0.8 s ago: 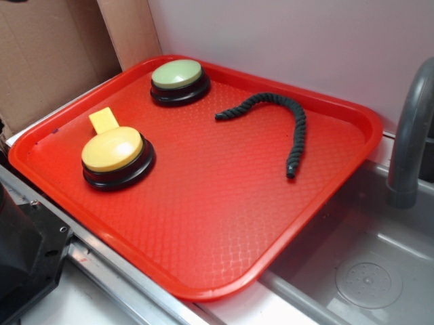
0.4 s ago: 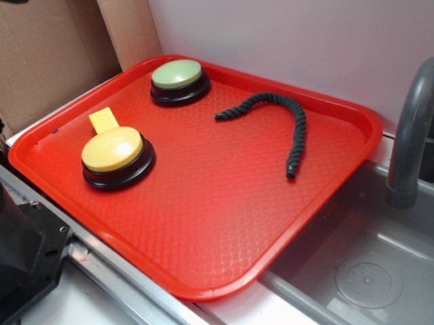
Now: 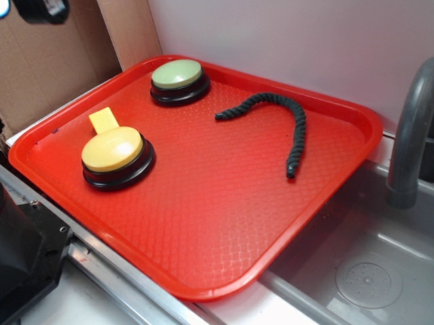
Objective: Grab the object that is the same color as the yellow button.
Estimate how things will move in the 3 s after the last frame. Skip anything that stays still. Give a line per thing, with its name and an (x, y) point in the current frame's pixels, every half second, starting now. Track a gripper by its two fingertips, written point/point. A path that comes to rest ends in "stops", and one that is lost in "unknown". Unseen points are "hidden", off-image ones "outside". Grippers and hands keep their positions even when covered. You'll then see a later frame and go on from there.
yellow sponge block: (106, 124) (106, 124) (106, 124) (106, 124) (106, 124) (101, 119) (84, 85)
robot's right gripper: (5, 21)/(53, 25) (27, 64)/(80, 52) (57, 105)/(104, 90) (77, 124)/(118, 104) (85, 137)/(123, 115) (91, 134)/(119, 117) (76, 90)/(110, 80)

